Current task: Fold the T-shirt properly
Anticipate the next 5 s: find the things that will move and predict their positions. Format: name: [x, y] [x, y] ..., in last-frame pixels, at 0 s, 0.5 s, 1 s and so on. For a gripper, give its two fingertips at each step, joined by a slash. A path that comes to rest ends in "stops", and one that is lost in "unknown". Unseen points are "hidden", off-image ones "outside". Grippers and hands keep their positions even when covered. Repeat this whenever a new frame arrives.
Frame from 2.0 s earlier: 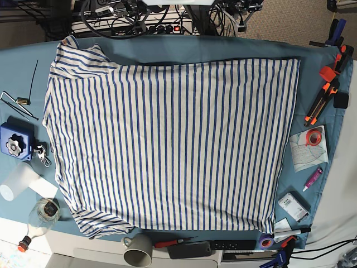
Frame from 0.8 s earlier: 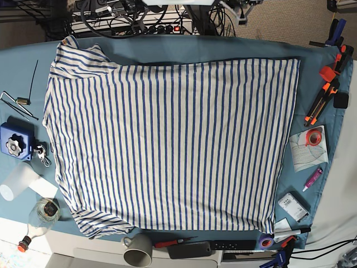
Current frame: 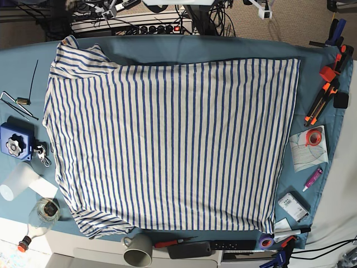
robot's left gripper: [246, 4]/[246, 4] [251, 7]/[250, 7] [253, 17]/[252, 17] [266, 36]/[265, 36] [270, 51]/[262, 49] [273, 53]/[260, 49] [273, 54]/[260, 50] [273, 57]/[260, 53] [273, 59]/[260, 55] [290, 73]/[271, 70] [298, 74]/[280, 74]
robot's right gripper: outside outside [112, 13]/[108, 15] [104, 37]/[100, 39] [97, 37]/[86, 43] [70, 57]/[54, 62] [29, 65]/[14, 67] [59, 48]/[47, 48] [68, 47]/[57, 48] [76, 47]/[65, 47] [76, 45]/[65, 46]

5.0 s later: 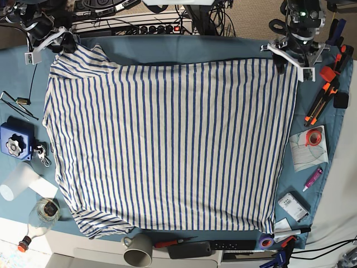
blue and white striped T-shirt: [166, 142] [166, 143] [166, 142] [164, 141] [165, 137] [167, 134] [167, 137] [167, 144] [166, 149] [166, 154] [164, 159]
robot's left gripper: [298, 74]/[280, 74] [295, 77]/[279, 79] [287, 76]/[285, 76] [276, 62]/[274, 62] [287, 64]/[286, 64] [303, 66]/[302, 66] [307, 83]/[305, 84] [312, 91]/[311, 91] [301, 101]/[299, 101] [297, 112]/[295, 112] [305, 119]/[303, 119]
robot's right gripper: [76, 45]/[65, 46] [76, 45]/[66, 45] [71, 47]/[70, 47] [59, 57]/[59, 57] [34, 61]/[33, 61] [30, 65]/[30, 65] [25, 79]/[25, 79] [36, 91]/[35, 91] [31, 94]/[30, 94] [20, 104]/[19, 104] [36, 120]/[35, 120]

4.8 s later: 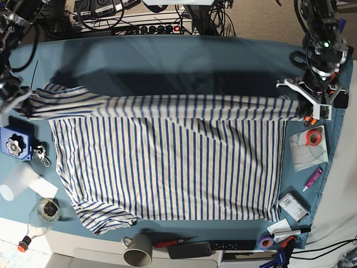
blue and white striped T-shirt: [165, 157] [163, 162] [162, 164] stops
robot's left gripper: [304, 117]/[302, 117] [307, 137]/[306, 137] [290, 153]/[289, 153] [290, 161]/[288, 161] [290, 160]/[288, 160] [290, 158]/[288, 158] [290, 160]/[281, 159] [290, 156]/[279, 154] [290, 137]/[277, 135] [285, 128]/[272, 126] [287, 122]/[273, 122]
robot's right gripper: [31, 109]/[31, 109] [41, 129]/[40, 129] [45, 138]/[44, 138] [41, 140]/[41, 140] [49, 145]/[48, 145] [50, 151]/[49, 151] [53, 154]/[52, 154] [49, 162]/[43, 161] [44, 165]/[39, 164] [44, 154]/[39, 152] [33, 139]/[30, 137]

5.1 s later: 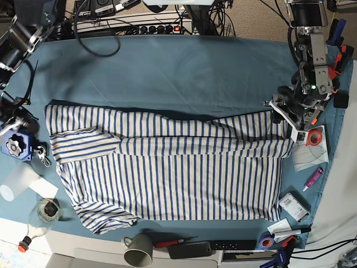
robot's left gripper: [287, 122]/[273, 121] [283, 123]/[269, 121] [280, 124]/[266, 123] [280, 124]/[266, 123] [279, 124]/[270, 123] [276, 124]/[272, 123] [278, 124]/[270, 123] [273, 125]/[271, 125] [273, 120]/[271, 120] [270, 116]/[269, 115] [270, 117]/[268, 117]
robot's right gripper: [40, 127]/[36, 125] [43, 127]/[39, 125] [70, 117]/[65, 116] [68, 115]/[63, 113] [70, 114]/[70, 114] [67, 113]/[67, 113] [70, 113]/[69, 113] [70, 113]/[70, 113] [58, 119]/[58, 119] [47, 109]/[40, 108] [50, 113]/[42, 111]

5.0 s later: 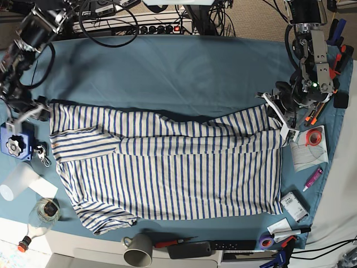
blue and white striped T-shirt: [161, 165] [162, 165] [162, 165] [161, 150] [161, 134] [162, 124] [162, 114] stops
robot's left gripper: [270, 117]/[268, 117] [270, 117]/[268, 117] [270, 115]/[268, 115] [276, 110]/[274, 109] [288, 92]/[286, 92] [291, 77]/[289, 76] [293, 71]/[291, 70] [293, 68]/[291, 67] [306, 72]/[297, 69] [309, 107]/[299, 104] [315, 97]/[305, 95]
robot's right gripper: [50, 113]/[42, 111] [65, 118]/[60, 117] [65, 110]/[64, 109] [49, 99]/[48, 99] [34, 75]/[33, 75] [33, 72]/[32, 72] [34, 64]/[33, 64] [35, 65]/[34, 65] [34, 69]/[31, 69] [12, 90]/[8, 89] [11, 94]/[7, 93]

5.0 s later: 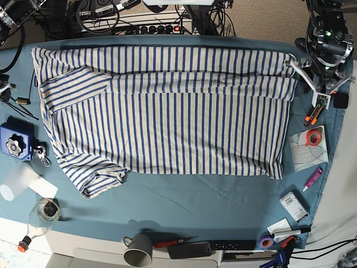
robot's left gripper: [315, 97]/[305, 95] [295, 128]/[281, 124] [290, 131]/[276, 127] [288, 131]/[274, 127] [287, 129]/[273, 125] [287, 124]/[273, 120] stops
robot's right gripper: [11, 94]/[7, 93] [4, 119]/[1, 118] [23, 144]/[19, 144] [34, 179]/[30, 178] [52, 175]/[48, 175] [52, 155]/[48, 154] [58, 148]/[55, 147] [60, 146]/[60, 146] [71, 150]/[70, 150] [79, 140]/[79, 140] [63, 154]/[61, 154]

